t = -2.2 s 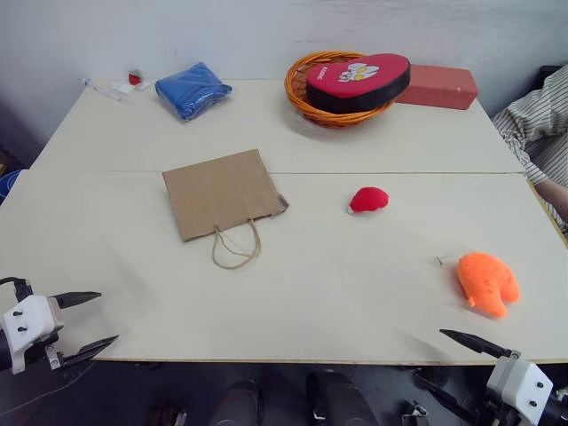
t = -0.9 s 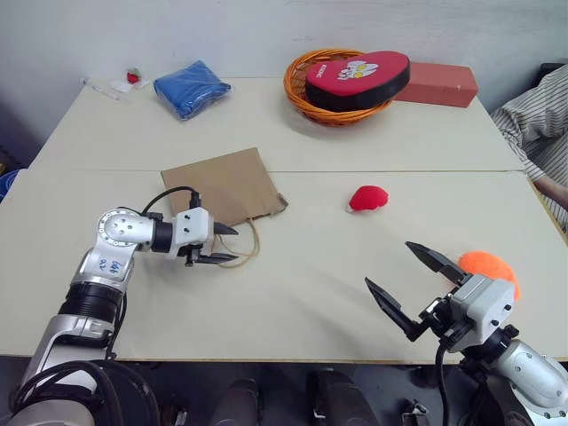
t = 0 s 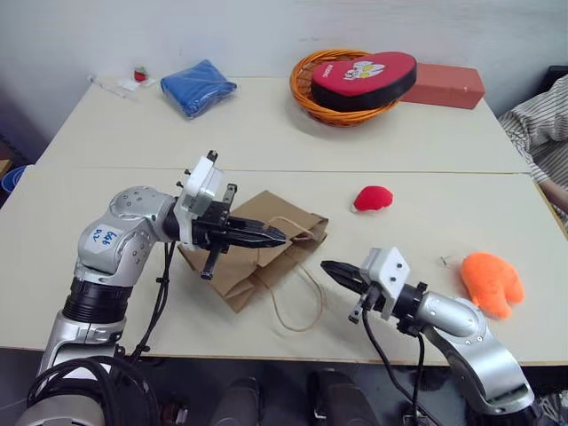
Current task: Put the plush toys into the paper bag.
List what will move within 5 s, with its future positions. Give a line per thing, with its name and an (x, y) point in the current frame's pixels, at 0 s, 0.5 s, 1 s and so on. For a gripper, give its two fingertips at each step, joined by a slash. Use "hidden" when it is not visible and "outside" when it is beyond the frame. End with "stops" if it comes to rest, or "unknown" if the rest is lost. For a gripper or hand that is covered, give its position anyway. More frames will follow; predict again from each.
brown paper bag: (253, 250) (254, 250) (252, 247) (251, 246) (251, 241) (253, 238) (258, 239) (260, 243) (257, 253) (257, 256) (256, 259)
orange plush toy: (488, 282) (488, 282) (488, 282) (488, 282) (488, 282) (488, 282) (490, 282) (458, 269) (371, 236) (308, 252) (264, 265)
left gripper: (286, 237)/(286, 241) (297, 235)/(296, 239) (288, 200)/(287, 205) (276, 186)/(276, 190) (278, 195)/(278, 198) (287, 204)/(286, 208) (294, 208)/(293, 213) (289, 211)/(288, 215) (273, 214)/(272, 218) (287, 220)/(286, 224) (303, 226)/(302, 231)
right gripper: (322, 262)/(320, 264) (290, 255)/(288, 257) (277, 256)/(276, 258) (275, 254)/(274, 257) (357, 249)/(338, 272) outside outside (471, 267)/(438, 280) (385, 239)/(375, 253) (315, 251)/(311, 263) (268, 264)/(265, 271)

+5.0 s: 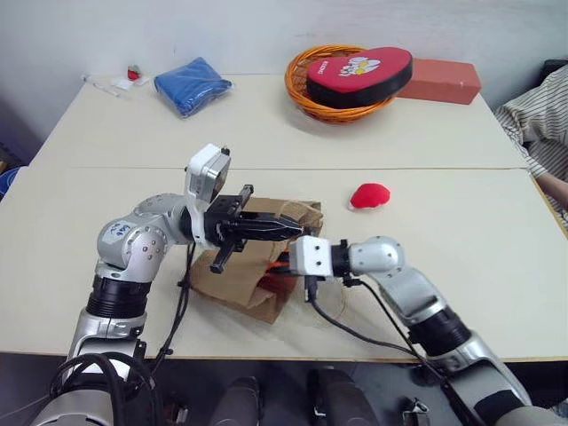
brown paper bag: (256, 259) (251, 259) (254, 253) (252, 254) (248, 255) (249, 254) (250, 251) stops
red plush toy: (369, 198) (369, 198) (369, 198) (369, 198) (366, 198) (362, 209) (336, 226) (292, 230) (285, 235) stops
left gripper: (303, 226)/(302, 231) (296, 227)/(295, 231) (288, 229)/(288, 233) (285, 225)/(284, 229) (289, 223)/(289, 227) (290, 217)/(289, 221) (293, 212)/(292, 216) stops
right gripper: (268, 264)/(265, 271) (315, 250)/(307, 277) (385, 233)/(368, 276) (463, 230)/(427, 257) (394, 182)/(376, 211) (362, 201)/(358, 219) (337, 221)/(333, 234) (289, 226)/(283, 239) (313, 241)/(304, 260) (366, 268)/(356, 285) (316, 286)/(314, 288)

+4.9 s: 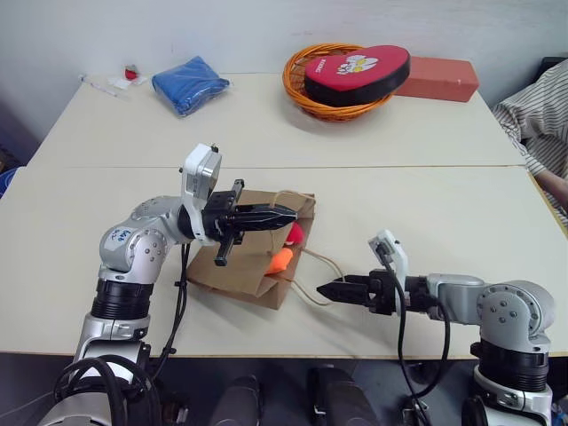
brown paper bag: (251, 248) (288, 232) (323, 214) (320, 211) (323, 212) (323, 212) (323, 212) (315, 208) (315, 212) (310, 232) (317, 238)
orange plush toy: (264, 256) (298, 237) (329, 216) (324, 212) (329, 214) (329, 214) (326, 213) (314, 209) (312, 213) (303, 233) (307, 239)
red plush toy: (288, 233) (315, 210) (342, 186) (339, 184) (343, 186) (342, 186) (339, 185) (333, 183) (334, 191) (343, 226) (347, 234)
left gripper: (296, 213)/(296, 217) (300, 179)/(300, 183) (302, 146)/(303, 150) (296, 151)/(299, 161) (274, 165)/(282, 192) (250, 193)/(263, 230) (279, 209)/(303, 242) (285, 209)/(308, 238) (286, 210)/(295, 224) (267, 211)/(268, 215) (262, 209)/(264, 228)
right gripper: (319, 287)/(316, 289) (359, 230)/(357, 233) (394, 179)/(393, 182) (380, 188)/(375, 193) (402, 201)/(393, 214) (406, 233)/(397, 248) (332, 237)/(330, 240) (314, 238)/(312, 241) (331, 248)/(329, 251) (398, 273)/(396, 277) (416, 271)/(414, 274)

